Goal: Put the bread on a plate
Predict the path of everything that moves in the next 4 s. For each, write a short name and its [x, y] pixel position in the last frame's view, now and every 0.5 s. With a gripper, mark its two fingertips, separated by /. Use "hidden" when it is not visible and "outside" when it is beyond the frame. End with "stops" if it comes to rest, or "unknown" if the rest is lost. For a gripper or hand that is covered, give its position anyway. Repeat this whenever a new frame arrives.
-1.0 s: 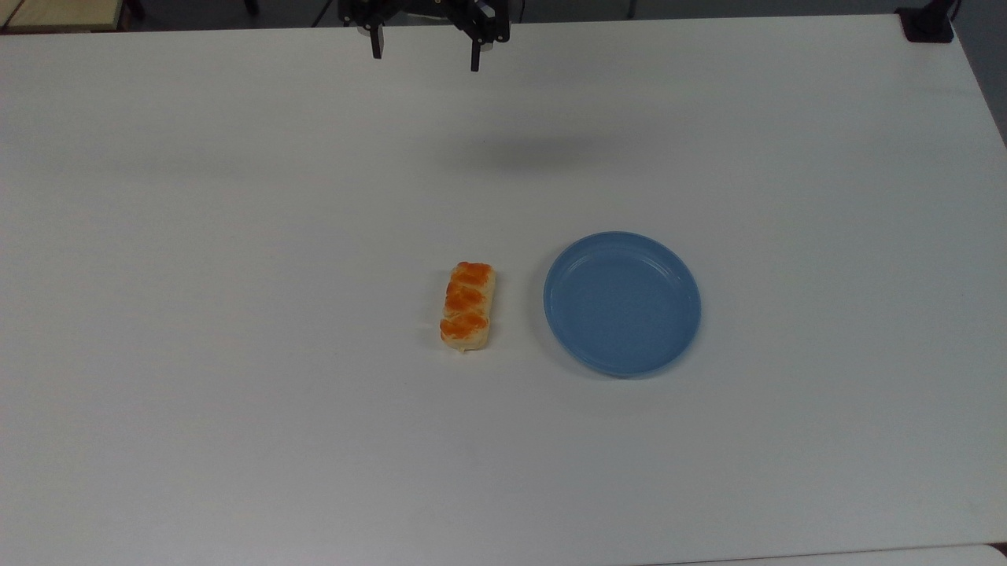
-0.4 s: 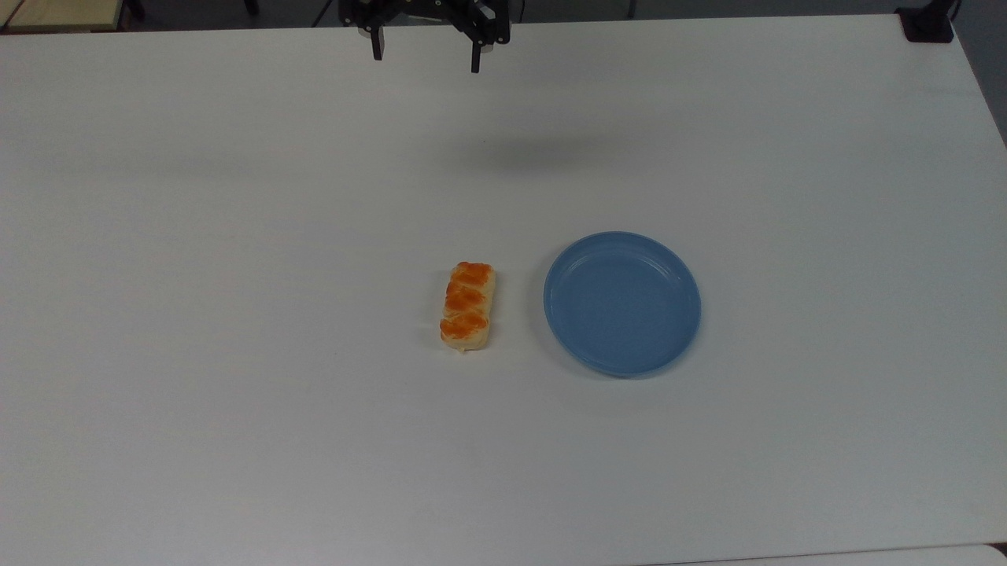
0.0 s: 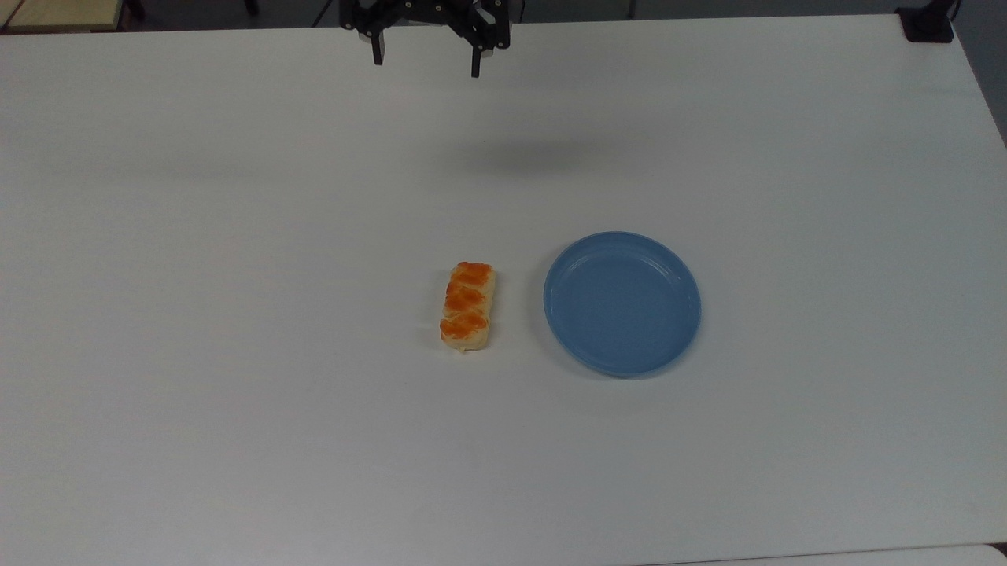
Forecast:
golden-topped bread: [467, 307] [467, 307] [468, 307] [469, 307] [468, 309] [525, 293] [627, 283] [625, 299] [625, 299]
gripper: [383, 60]/[470, 71] [391, 178]/[471, 186] [413, 283]/[483, 296] [443, 305]/[507, 316] [458, 316]/[479, 320] [519, 298]/[543, 301] [617, 290]/[647, 292] [590, 290]/[661, 297] [446, 158]/[528, 166]

